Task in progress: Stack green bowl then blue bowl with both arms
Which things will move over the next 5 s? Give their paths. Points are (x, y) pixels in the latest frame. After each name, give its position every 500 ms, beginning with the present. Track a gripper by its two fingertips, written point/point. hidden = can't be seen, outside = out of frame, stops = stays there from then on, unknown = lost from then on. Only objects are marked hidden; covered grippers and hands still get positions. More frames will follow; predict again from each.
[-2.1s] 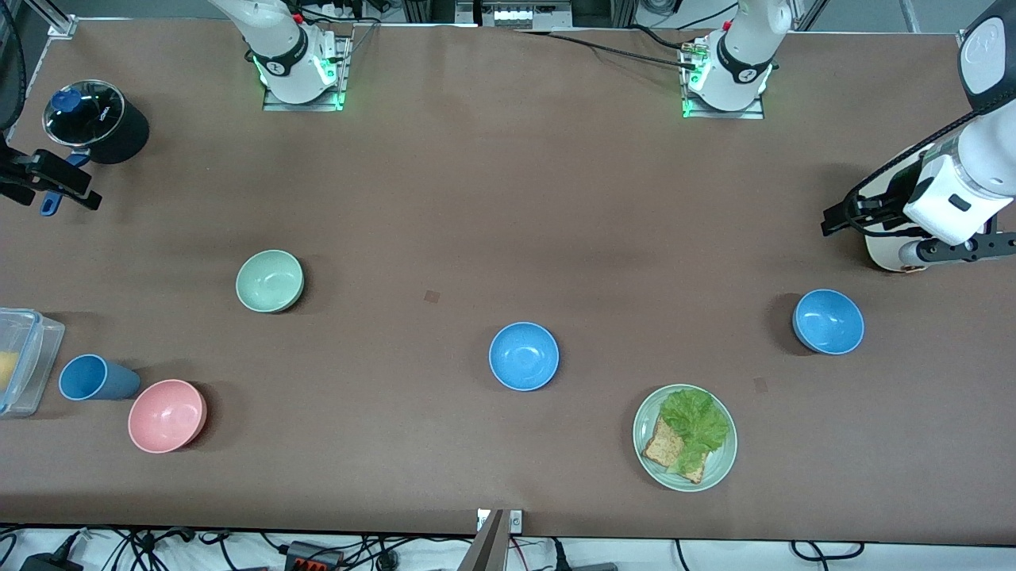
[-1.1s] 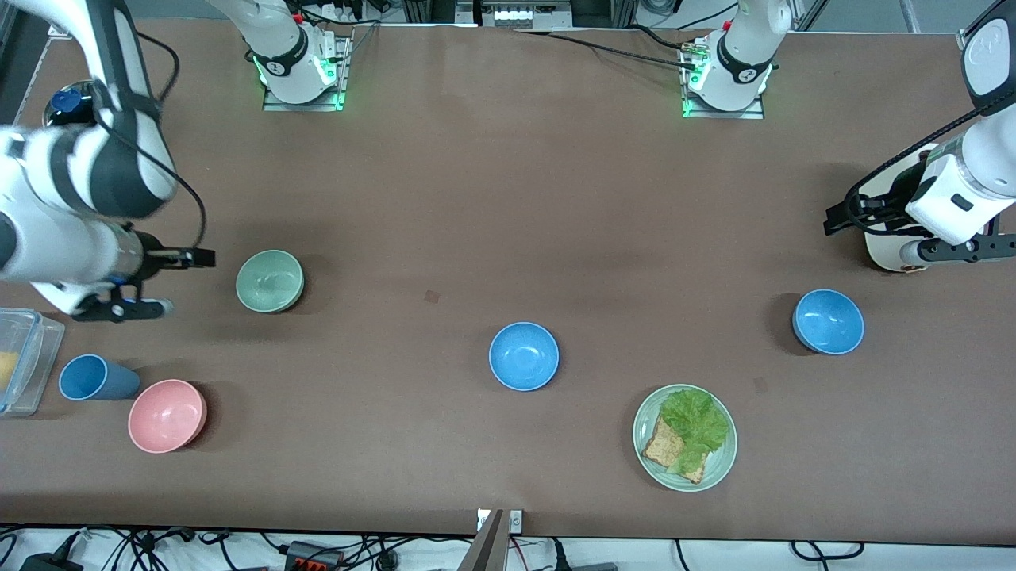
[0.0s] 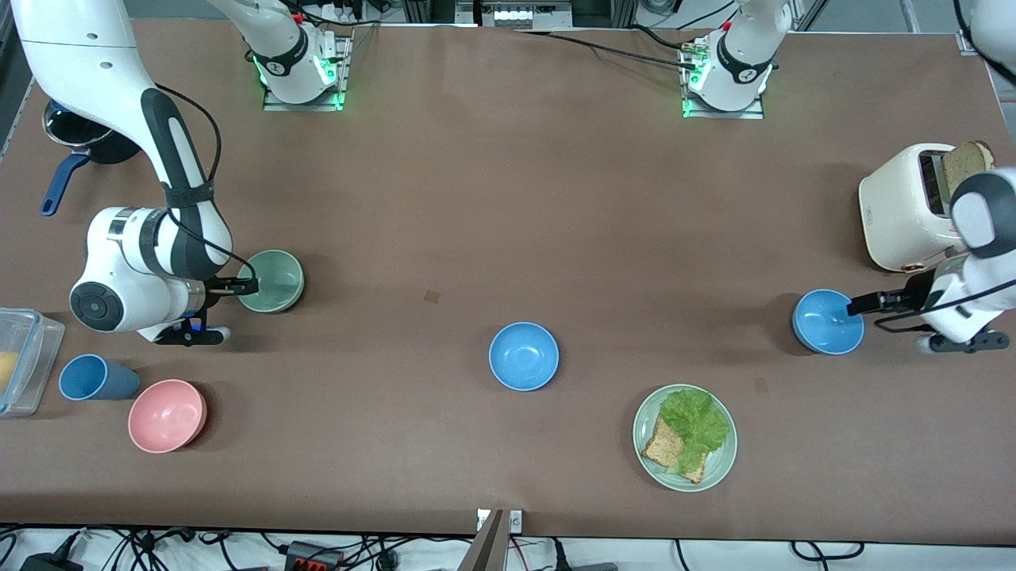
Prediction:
green bowl: (270, 281) (270, 281) (276, 285) (336, 277) (444, 258) (513, 241) (534, 230) stops
blue bowl: (827, 322) (827, 322) (827, 322) (827, 322) (822, 318) (815, 302) (795, 283) (743, 267) (685, 249) (580, 225) (540, 215)
robot's left gripper: (851, 310)/(895, 308) (837, 326)/(880, 326) (838, 322)/(879, 324) (831, 318)/(864, 319) (844, 320)/(847, 320) (846, 307)/(848, 307) (825, 290)/(827, 290) (774, 274)/(776, 275) (713, 251)/(716, 251) (601, 221)/(603, 221) (567, 210)/(569, 210)
robot's right gripper: (218, 282)/(252, 283) (231, 279)/(257, 280) (246, 280)/(250, 281) (297, 285)/(299, 285) (411, 261)/(413, 261) (489, 239)/(491, 239) (504, 228)/(506, 228) (475, 236)/(504, 240) (322, 264)/(372, 280) (208, 292)/(260, 308) (63, 287)/(120, 297)

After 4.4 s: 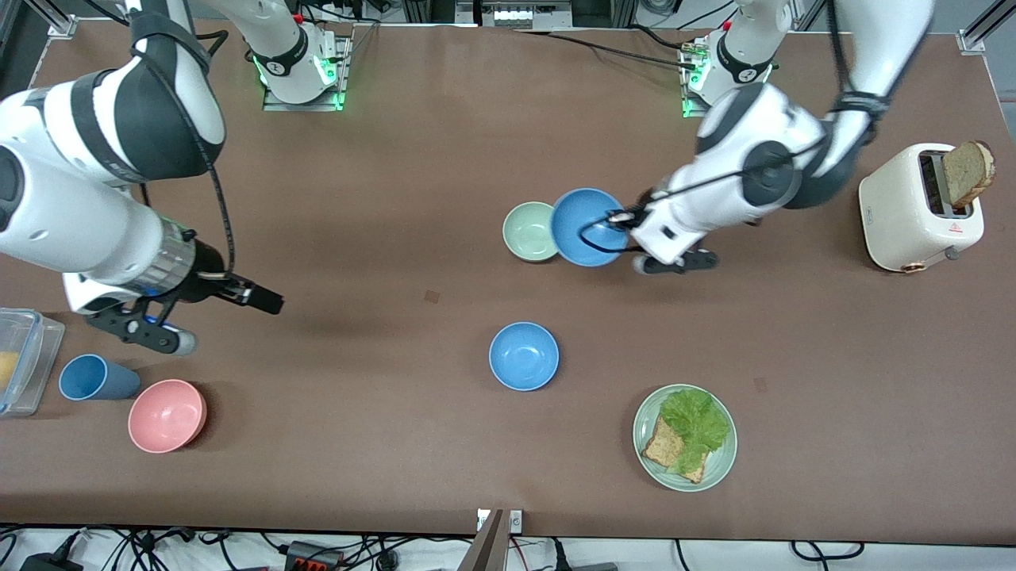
blue bowl: (589, 227) (540, 214) (542, 219) (541, 223) stops
robot's left gripper: (618, 225)/(620, 225) (568, 211)/(570, 211) (571, 214)/(573, 213) (571, 220)/(573, 219) (567, 220)/(569, 219) (560, 225)/(575, 222) (578, 233)/(597, 228) (655, 242)/(681, 242) (736, 254)/(767, 258) (805, 241)/(856, 250) (842, 233)/(893, 248)
robot's right gripper: (225, 288)/(276, 306) (90, 290)/(144, 303) (0, 267)/(67, 269) (22, 249)/(86, 253) (48, 224)/(109, 226) (49, 218)/(110, 220) (48, 215)/(109, 217) (59, 215)/(120, 215) (50, 206)/(112, 207) stops

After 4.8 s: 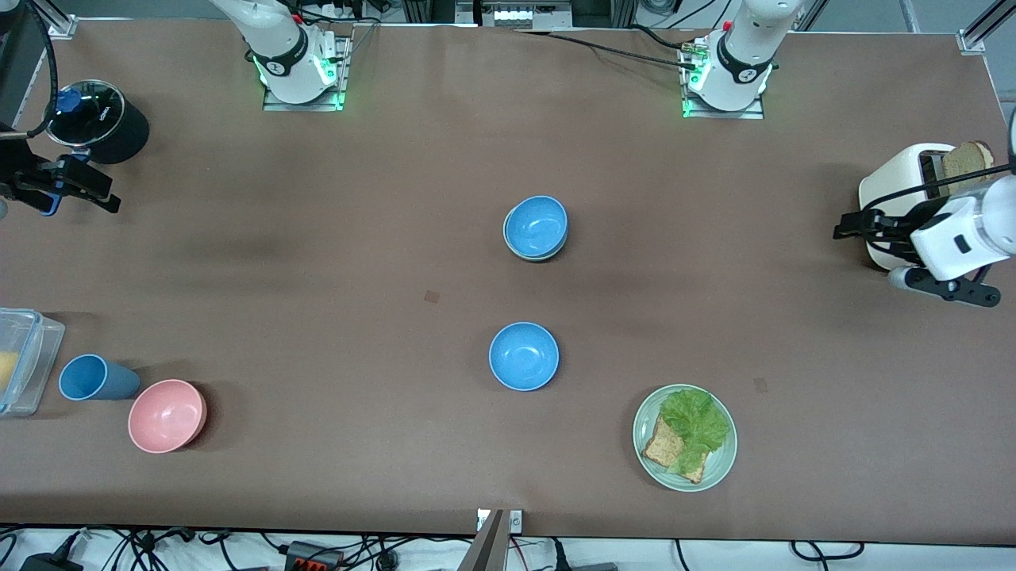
robot's left gripper: (837, 233)/(888, 247) (838, 233)/(890, 249) (833, 241)/(884, 250) (835, 241)/(886, 249) (837, 241)/(888, 249) (836, 242)/(887, 249) (838, 243)/(889, 249) (838, 243)/(889, 249) (840, 244)/(891, 249) (849, 233)/(908, 233) (857, 230)/(915, 227)

